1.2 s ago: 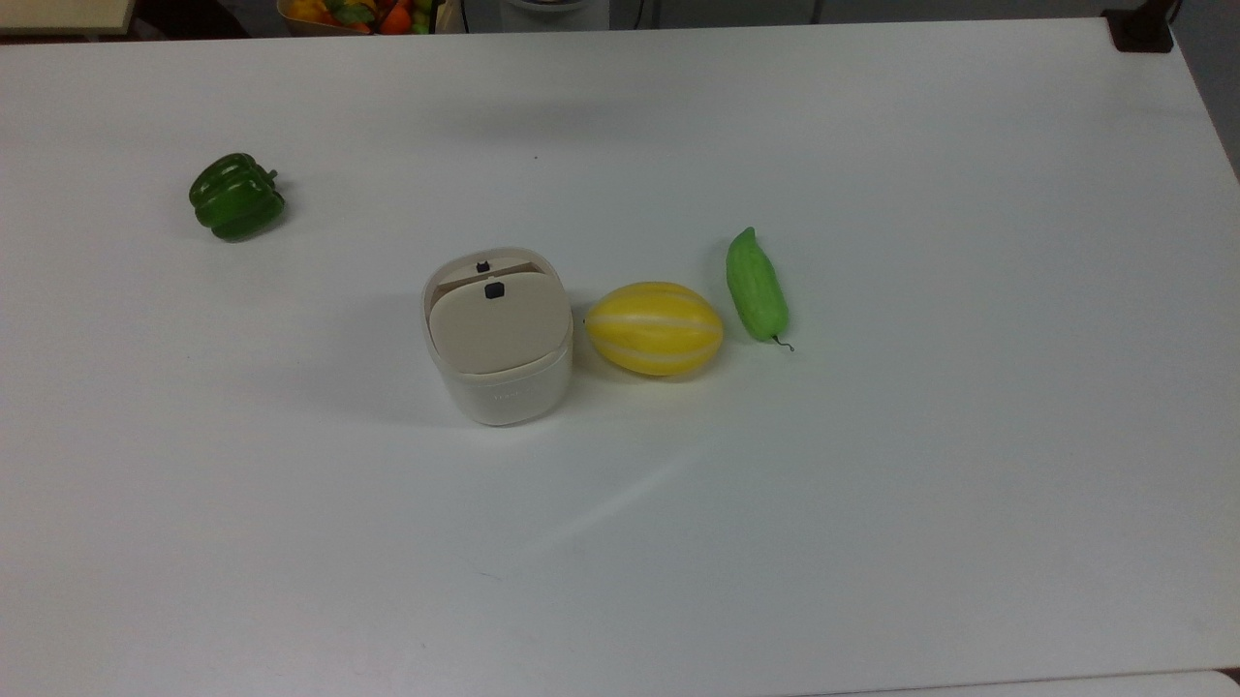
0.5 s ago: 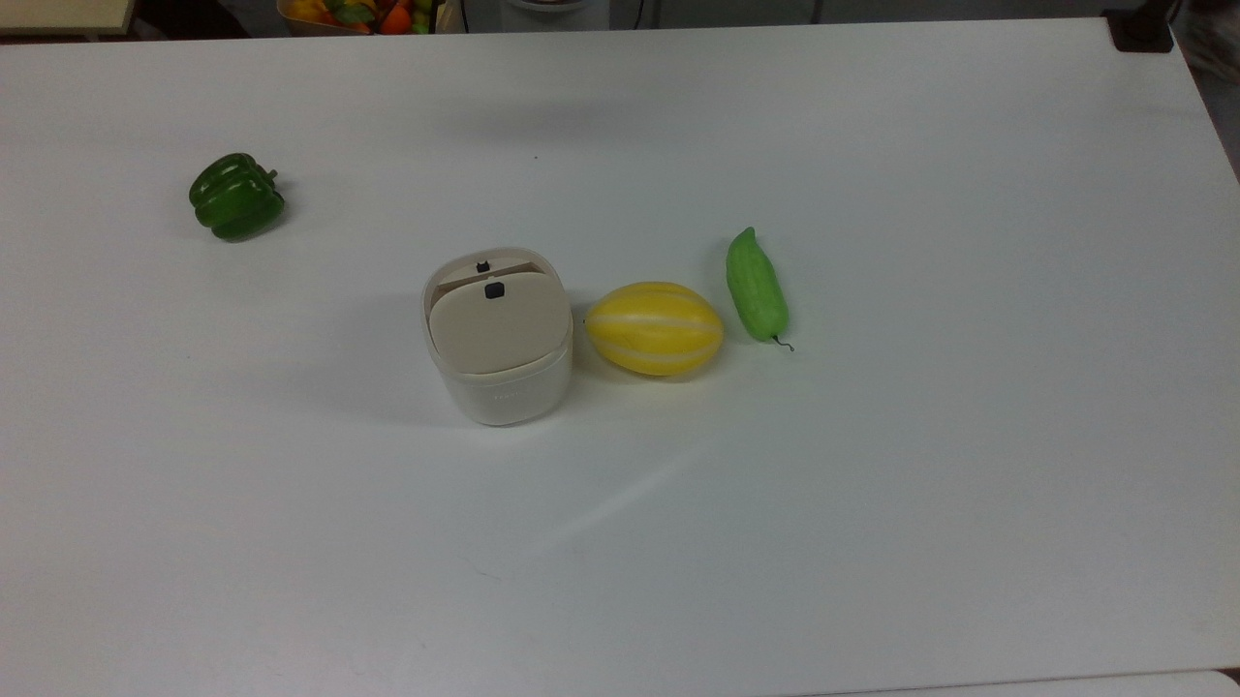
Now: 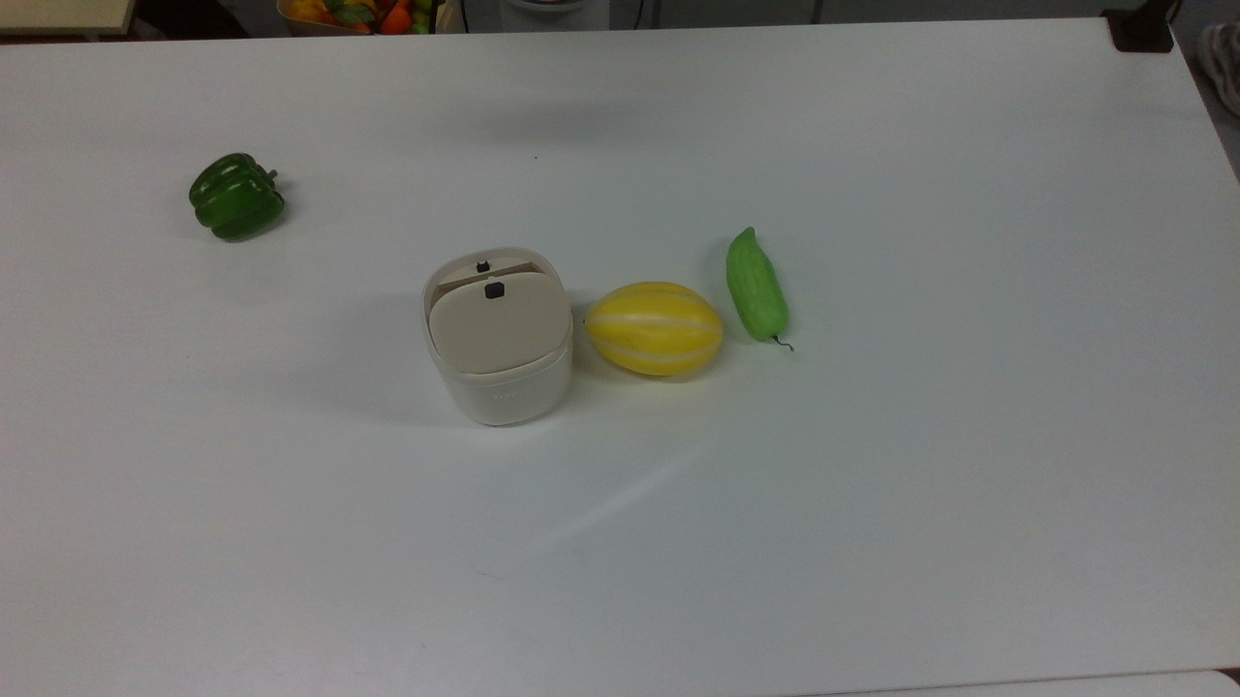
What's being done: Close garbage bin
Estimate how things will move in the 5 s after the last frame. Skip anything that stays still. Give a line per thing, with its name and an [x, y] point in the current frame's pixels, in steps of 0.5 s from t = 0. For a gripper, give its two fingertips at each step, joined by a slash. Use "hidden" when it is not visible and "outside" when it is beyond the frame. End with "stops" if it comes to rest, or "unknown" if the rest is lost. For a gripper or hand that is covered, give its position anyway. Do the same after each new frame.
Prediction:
gripper: outside outside [367, 70]/[368, 70] [344, 163]/[345, 163] [334, 260]/[335, 261] [360, 308]/[361, 309] [367, 329]/[368, 329] [452, 345]/[452, 345] [529, 322]/[530, 322] [541, 286]/[542, 286] [502, 284]/[503, 284]

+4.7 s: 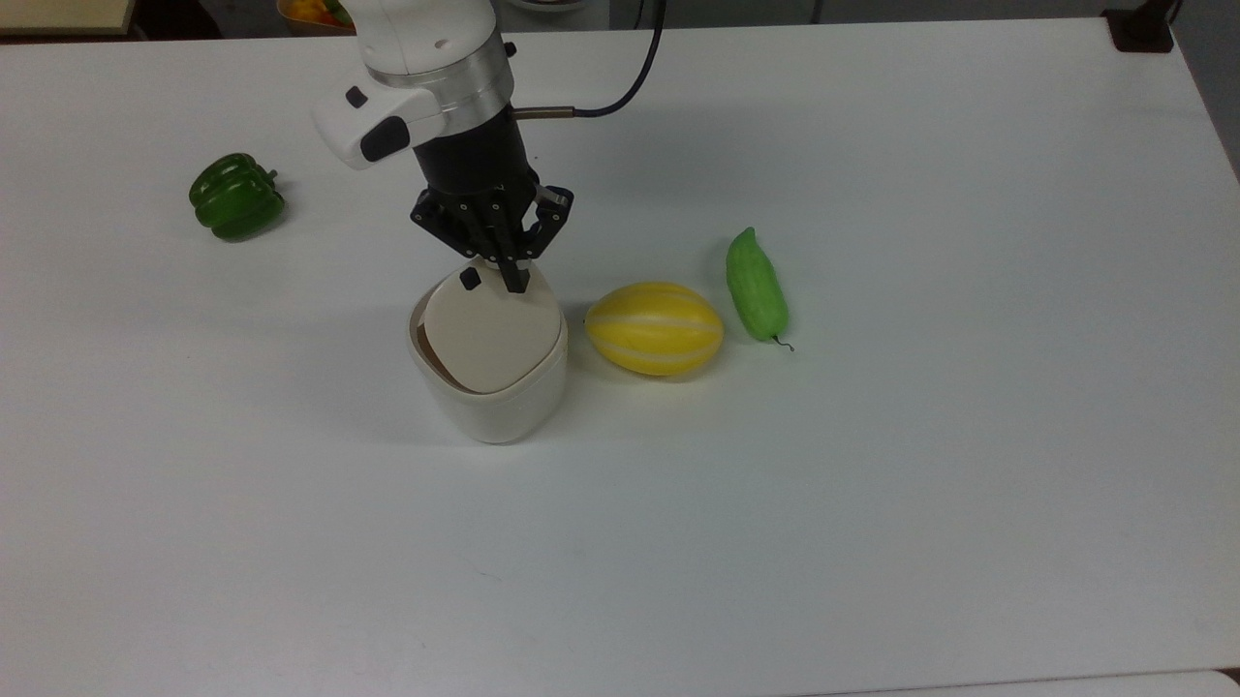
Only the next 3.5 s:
gripper: [522, 285]/[522, 285] [489, 279]/[490, 279] [464, 273]/[465, 274] [449, 286]/[450, 286] [448, 291]/[449, 291] [444, 292]/[445, 292] [372, 216]/[381, 218] [357, 53]/[412, 59]

